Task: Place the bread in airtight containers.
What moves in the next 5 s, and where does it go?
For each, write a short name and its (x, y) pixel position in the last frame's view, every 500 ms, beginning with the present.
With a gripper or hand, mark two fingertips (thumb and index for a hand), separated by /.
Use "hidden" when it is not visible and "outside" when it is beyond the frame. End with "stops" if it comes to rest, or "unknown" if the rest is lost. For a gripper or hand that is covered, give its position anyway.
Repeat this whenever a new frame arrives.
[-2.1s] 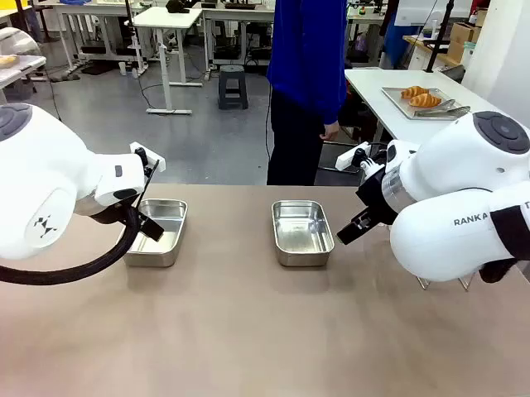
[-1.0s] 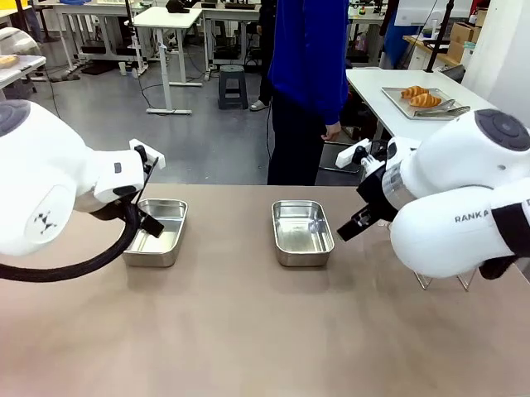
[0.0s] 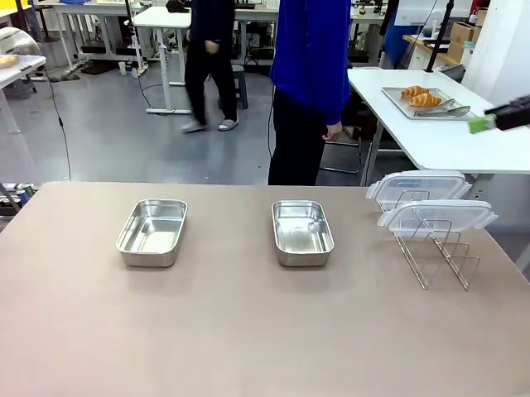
golden croissant: (425, 100) (425, 100) (425, 100) (425, 100) (424, 99) (421, 95) (418, 91) (383, 78) (340, 76) (299, 84) (258, 98)
golden croissant: (415, 93) (415, 93) (415, 93) (415, 93) (414, 91) (412, 88) (410, 84) (388, 74) (363, 75) (331, 85) (297, 99)
metal baking tray: (428, 103) (428, 103) (428, 103) (428, 103) (427, 102) (424, 98) (421, 95) (387, 85) (347, 82) (306, 90) (264, 105)
metal tongs: (443, 109) (443, 109) (443, 109) (443, 109) (442, 108) (439, 104) (436, 101) (388, 88) (322, 82) (268, 87) (221, 100)
hand on the left: (323, 137)/(327, 141) (325, 137)/(329, 141) (328, 137)/(332, 141) (338, 135)/(342, 140) (361, 127)/(362, 134) (391, 115)/(391, 124) (421, 103)/(419, 114) (371, 89)/(371, 100) (302, 79)/(303, 89) (248, 81)/(245, 91) (202, 91)/(195, 102)
hand on the right: outside outside outside outside outside outside outside (379, 66)/(384, 69) (368, 69)/(375, 73) (347, 80)/(355, 85) (316, 92)/(326, 101)
robot's right gripper: (485, 118)/(469, 126) (524, 149)/(522, 155) (509, 155)/(509, 158) (516, 157)/(516, 160) stops

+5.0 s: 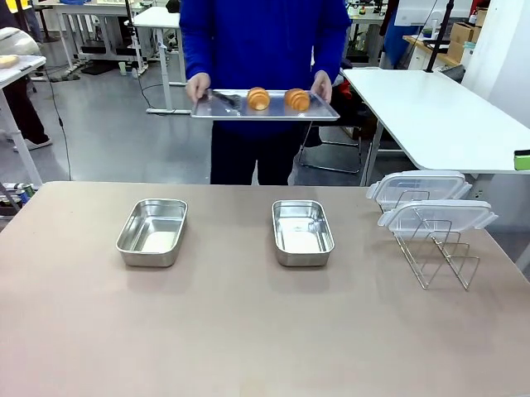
golden croissant: (258, 98) (242, 103) (225, 107) (214, 112) (208, 114) (218, 109) (231, 107) (238, 104) (241, 103) stops
golden croissant: (297, 99) (282, 104) (268, 108) (257, 113) (252, 115) (262, 110) (274, 108) (281, 104) (284, 104) stops
metal baking tray: (264, 105) (246, 110) (228, 114) (217, 119) (211, 121) (221, 116) (235, 114) (242, 110) (244, 111) stops
metal tongs: (221, 100) (201, 105) (180, 109) (167, 114) (162, 117) (171, 111) (186, 109) (195, 106) stops
hand on the left: (202, 91)/(195, 102) (185, 95)/(176, 106) (168, 99)/(157, 109) (156, 103)/(144, 114) (149, 105)/(137, 117) (159, 101)/(147, 113) (172, 99)/(161, 111) (179, 98)/(169, 108) (182, 98)/(172, 108) stops
hand on the right: (316, 92)/(326, 101) (305, 98)/(314, 107) (295, 105)/(302, 113) (285, 109)/(292, 116) (278, 110)/(287, 116) (288, 105)/(298, 112) (301, 102)/(310, 111) (311, 100)/(318, 110) (316, 102)/(321, 111) stops
robot's left gripper: outside outside outside outside outside outside (69, 135)/(46, 124) (88, 151)/(49, 143) (95, 152)/(56, 147) (115, 174)/(79, 170) (134, 199)/(97, 196)
robot's right gripper: (515, 158)/(516, 161) (515, 158)/(516, 161) (515, 158)/(516, 162) (515, 158)/(516, 162) (515, 158)/(516, 162) (511, 155)/(510, 159) (432, 120)/(410, 121) (387, 149)/(353, 149) (385, 152)/(350, 152) (369, 174)/(332, 171) (347, 198)/(310, 195)

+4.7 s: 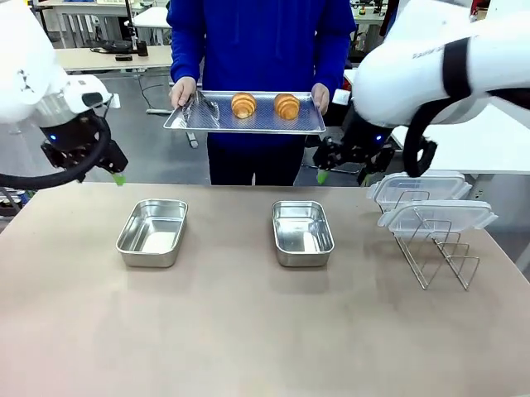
stainless steel container: (152, 232) (152, 232) (152, 232) (152, 232) (147, 232) (143, 232) (144, 218) (150, 199) (161, 178) (164, 184) (164, 184)
stainless steel container: (302, 233) (302, 233) (302, 233) (302, 233) (303, 234) (304, 235) (309, 227) (318, 210) (332, 181) stops
metal tongs: (199, 107) (199, 107) (199, 108) (198, 107) (196, 107) (195, 106) (195, 106) (194, 105) (193, 103) (195, 102) (217, 80)
hand on the left: (185, 98)/(175, 108) (185, 99)/(175, 109) (185, 99)/(175, 110) (184, 99)/(174, 109) (183, 99)/(173, 109) (181, 98)/(171, 108) (181, 98)/(171, 108) (181, 96)/(169, 108) (176, 90)/(162, 103) (206, 95)/(176, 103) (220, 72)/(202, 86)
robot's left gripper: (125, 186)/(88, 182) (139, 206)/(103, 203) (143, 226)/(107, 225) (140, 236)/(113, 236) (129, 237)/(120, 236) (126, 236)/(122, 236) (126, 234)/(124, 234) (132, 198)/(130, 198) (143, 185)/(141, 185) (145, 190)/(143, 190) (145, 190)/(143, 190)
robot's right gripper: (357, 187)/(320, 183) (344, 204)/(308, 200) (346, 223)/(311, 221) (340, 234)/(314, 233) (332, 235)/(323, 234) (328, 235)/(324, 235) (328, 233)/(326, 233) (343, 206)/(341, 206) (358, 180)/(355, 179) stops

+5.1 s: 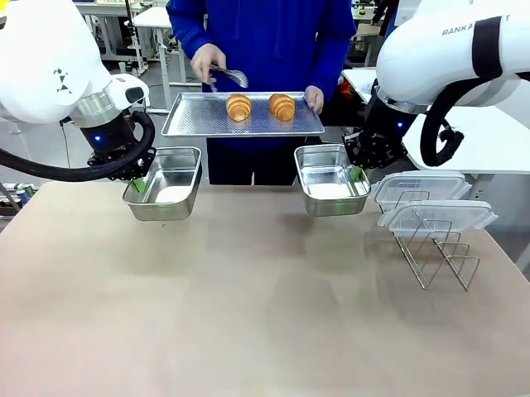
stainless steel container: (164, 184) (164, 184) (164, 184) (164, 184) (164, 184) (164, 184) (150, 200) (143, 222) (148, 239) stops
golden croissant: (238, 107) (236, 103) (180, 139) (175, 167) (170, 184) (168, 185) (155, 201) (147, 224) (153, 240) stops
golden croissant: (282, 107) (282, 108) (282, 107) (282, 107) (274, 106) (255, 101) (254, 102) (260, 97) (264, 98) (268, 100) (283, 93)
metal baking tray: (243, 114) (244, 114) (245, 114) (245, 115) (238, 113) (221, 108) (216, 109) (218, 105) (221, 104) (225, 108) (240, 105)
metal tongs: (221, 76) (228, 88) (178, 110) (178, 107) (176, 104) (172, 101) (172, 101) (184, 92) (214, 78) (254, 82) (268, 77)
hand on the left: (223, 68)/(207, 83) (228, 77)/(214, 87) (188, 96)/(164, 107) (190, 93)/(163, 103) (188, 91)/(161, 101) (179, 92)/(157, 103) (176, 92)/(155, 102) (186, 84)/(168, 95) (214, 71)/(198, 83) (248, 71)/(236, 83) (259, 64)/(248, 77)
hand on the right: (311, 105)/(317, 113) (311, 107)/(317, 114) (311, 105)/(318, 112) (310, 106)/(317, 112) (303, 104)/(309, 111) (285, 101)/(291, 106) (282, 101)/(289, 107) (289, 97)/(296, 103) (293, 97)/(300, 104) (297, 99)/(303, 106) (310, 99)/(317, 105)
robot's left gripper: (145, 190)/(143, 190) (145, 190)/(143, 190) (145, 190)/(143, 190) (145, 190)/(143, 190) (145, 190)/(143, 190) (145, 190)/(143, 190) (133, 201)/(131, 201) (123, 230)/(121, 230) (131, 245)/(129, 245) (141, 242)/(118, 242) (139, 185)/(109, 188)

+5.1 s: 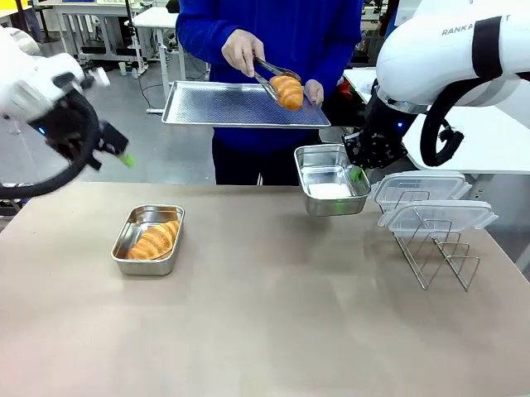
stainless steel container: (332, 180) (332, 180) (332, 180) (332, 180) (331, 181) (325, 189) (313, 210) (302, 228) (303, 232) (304, 237) (304, 237)
golden croissant: (287, 92) (314, 149) (323, 177) (320, 183) (320, 184) (315, 191) (303, 212) (293, 229) (294, 234) (294, 239) (294, 239)
metal baking tray: (243, 104) (255, 105) (260, 107) (255, 110) (232, 110) (205, 104) (234, 96) (268, 87) (319, 76) (370, 65) hidden
metal tongs: (271, 76) (299, 123) (287, 121) (242, 95) (178, 103) (154, 99) (184, 93) (223, 86) (303, 78) (383, 69) hidden
hand on the left: (262, 63)/(251, 76) (291, 102)/(280, 117) (280, 102)/(267, 118) (238, 84)/(221, 98) (185, 96)/(161, 101) (160, 91)/(134, 96) (182, 84)/(164, 92) (216, 79)/(204, 89) (296, 74)/(286, 85) (377, 70)/(369, 81) outside
hand on the right: (313, 99)/(320, 105) (321, 99)/(327, 104) (324, 99)/(330, 105) (320, 102)/(327, 108) (301, 103)/(307, 110) (275, 98)/(282, 105) (293, 86)/(301, 91) (312, 74)/(320, 77) (330, 61)/(338, 64) (348, 49)/(356, 50) (373, 56)/(380, 60)
robot's left gripper: (135, 167)/(105, 170) (70, 137)/(69, 133) (40, 145)/(49, 137) stops
robot's right gripper: (357, 180)/(354, 179) (357, 180)/(354, 179) (357, 180)/(354, 180) (357, 180)/(354, 180) (357, 180)/(354, 180) (349, 190)/(346, 190) (327, 214)/(324, 214) (327, 232)/(324, 232) (326, 238)/(324, 238) (332, 235)/(319, 232) (349, 172)/(319, 164)

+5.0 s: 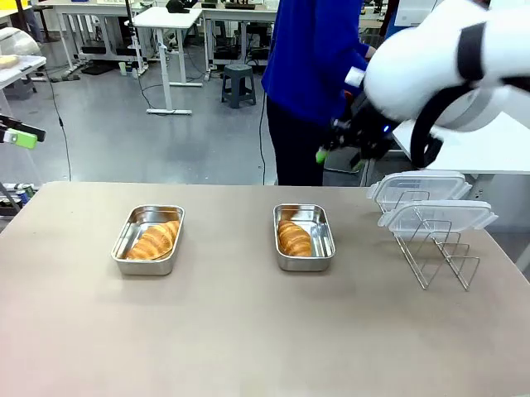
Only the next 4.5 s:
hand on the left: outside (441, 105)/(436, 114) (443, 111)/(438, 121) (444, 112)/(440, 121) (356, 121)/(348, 127) (357, 128)/(354, 133) (358, 135)/(360, 140) (354, 139)/(359, 143) (325, 130)/(326, 136) (296, 121)/(294, 129)
hand on the right: (373, 56)/(380, 60) outside outside outside outside outside outside outside outside (343, 117)/(340, 123)
robot's right gripper: (349, 172)/(319, 164) (379, 111)/(359, 109) (426, 140)/(429, 150) (427, 147)/(432, 157) (428, 147)/(432, 157) (434, 151)/(441, 169) (450, 164)/(474, 195) (444, 182)/(456, 216) (442, 203)/(448, 221) (441, 206)/(446, 220)

